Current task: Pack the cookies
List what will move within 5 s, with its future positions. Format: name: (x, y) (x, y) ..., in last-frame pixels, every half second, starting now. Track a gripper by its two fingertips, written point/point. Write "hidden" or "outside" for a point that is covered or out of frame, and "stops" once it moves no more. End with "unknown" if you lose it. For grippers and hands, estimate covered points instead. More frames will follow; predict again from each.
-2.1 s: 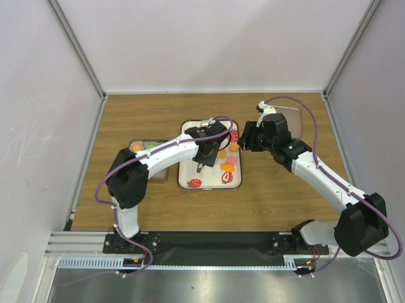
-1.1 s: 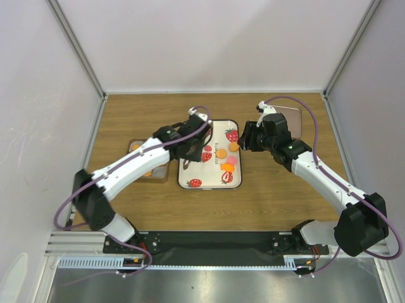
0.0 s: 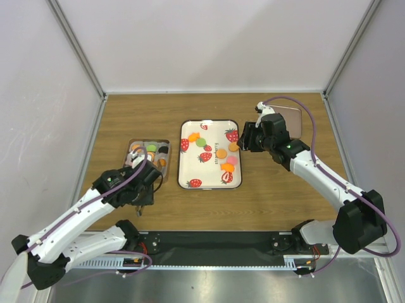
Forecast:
metal tongs: (138, 187) (139, 187) (139, 188) (140, 188) (140, 187) (140, 185) (176, 157) (229, 158) (267, 174) (269, 175) (272, 176)
robot's left gripper: (142, 199)/(150, 199) (144, 199)/(152, 199) (145, 200)/(154, 200) (145, 201)/(154, 201) (145, 201)/(154, 201) (144, 200)/(154, 200) (165, 164)/(173, 165) (228, 163)/(236, 166) (254, 181)/(261, 186) (259, 183)/(267, 189) (258, 182)/(271, 191)
robot's right gripper: (238, 143)/(247, 143) (238, 143)/(247, 143) (238, 143)/(247, 143) (238, 143)/(247, 143) (238, 143)/(247, 143) (238, 143)/(247, 143) (242, 140)/(252, 141) (284, 135)/(296, 138) (291, 145)/(303, 149) (292, 151)/(304, 155) (294, 155)/(305, 159)

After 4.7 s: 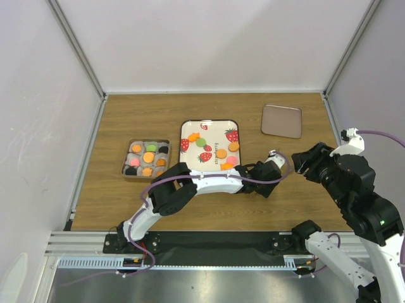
rose-gold square tin lid: (282, 121) (282, 121) (282, 121) (282, 121) (282, 121) (282, 121) (282, 119) (283, 116) (274, 110) (245, 107) (208, 132)
robot's left gripper: (258, 182)/(269, 190) (257, 179)/(273, 191) (251, 148)/(272, 157) (190, 153)/(211, 160) (168, 175)/(187, 183) (166, 178)/(185, 187) (169, 178)/(188, 187) (170, 178)/(190, 187) (168, 169)/(188, 177) (162, 158)/(180, 160) (162, 150)/(178, 148)
robot's right gripper: (293, 154)/(305, 158) (294, 154)/(305, 158) (292, 130)/(306, 135) (295, 111)/(304, 118) (293, 119)/(301, 124) (297, 122)/(305, 126) (300, 125)/(305, 127) (302, 127)/(302, 127) (300, 117)/(300, 117) (260, 114)/(260, 114) (234, 133)/(234, 133)

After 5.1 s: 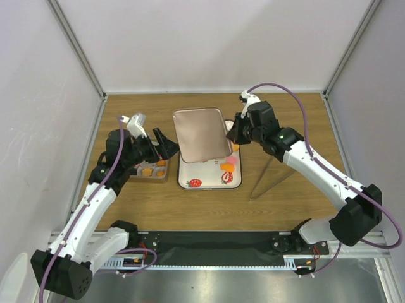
rose-gold square tin lid: (202, 134) (202, 139) (201, 141) (193, 148) (191, 151) (181, 151) (181, 159) (182, 159) (184, 159) (185, 159) (184, 145)
robot's left gripper: (165, 150)/(181, 146) (165, 147)/(179, 143) (163, 147)/(177, 142) (173, 142)/(181, 139) (177, 143)/(178, 142) (168, 144)/(170, 143) (164, 155)/(165, 153) (164, 156)/(166, 155) (166, 156)/(167, 155) (168, 154)/(169, 152) (164, 155)/(173, 138)
robot's right gripper: (228, 135)/(228, 135) (227, 141)/(227, 141) (226, 141)/(226, 141) (219, 146)/(219, 146) (217, 148)/(219, 147) (203, 157)/(217, 147) (193, 188)/(203, 168) (185, 185)/(192, 168) (187, 173)/(191, 163) (186, 170)/(187, 167) (187, 168)/(187, 167)

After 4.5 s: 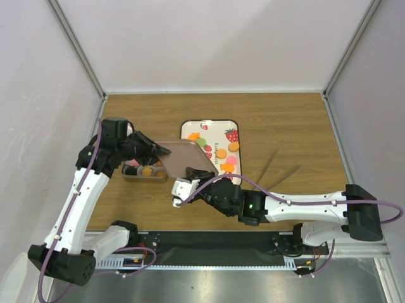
rose-gold square tin lid: (185, 159) (184, 144) (183, 128) (168, 130) (148, 139) (140, 148) (140, 151) (141, 151) (142, 151) (142, 153) (144, 155)
robot's left gripper: (168, 154)/(170, 152) (163, 154)/(172, 136) (133, 124)/(146, 106) (94, 123)/(112, 105) (101, 135)/(120, 120) (102, 140)/(121, 127) (105, 144)/(124, 130) (106, 145)/(125, 131) (107, 145)/(126, 132) stops
robot's right gripper: (186, 170)/(187, 168) (187, 168)/(187, 167) (187, 146)/(188, 144) (175, 123)/(176, 123) (156, 132)/(156, 133) (148, 143)/(149, 144) (148, 145)/(149, 145) (150, 145)/(150, 145) (151, 145)/(151, 146) (151, 147)/(151, 148) (153, 149)/(153, 150)

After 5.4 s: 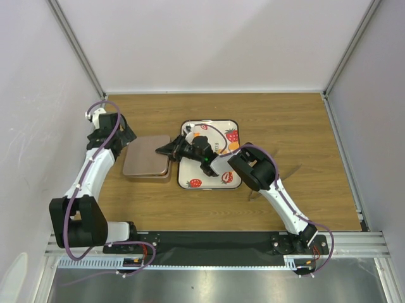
robot's left gripper: (109, 149)/(128, 137) (110, 150)/(128, 138) (113, 154)/(131, 142) (118, 157)/(135, 146) (120, 157)/(137, 146) (121, 159)/(138, 147) (122, 159)/(139, 147) (124, 159)/(140, 146) stops
robot's right gripper: (157, 150)/(157, 151) (163, 150)/(163, 152) (169, 151)/(170, 153) (173, 151)/(174, 154) (172, 148)/(173, 150) (162, 152)/(164, 153) (163, 156)/(165, 157) (164, 156)/(165, 158) (163, 157)/(164, 158) (162, 157)/(163, 158) (170, 138)/(171, 140)

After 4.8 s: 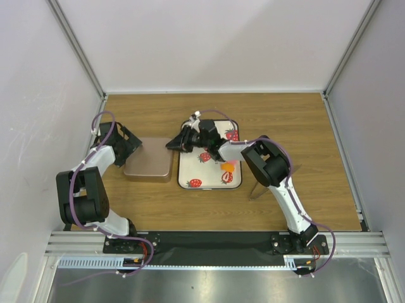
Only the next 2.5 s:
robot's left gripper: (127, 160)/(140, 146) (127, 160)/(140, 146) (123, 159)/(137, 145) (121, 135)/(139, 123) (146, 138)/(168, 136) (144, 149)/(166, 150)
robot's right gripper: (167, 146)/(168, 147) (168, 138)/(169, 139) (168, 136)/(169, 137) (179, 121)/(181, 122) (213, 115)/(224, 116) (241, 129)/(260, 131)

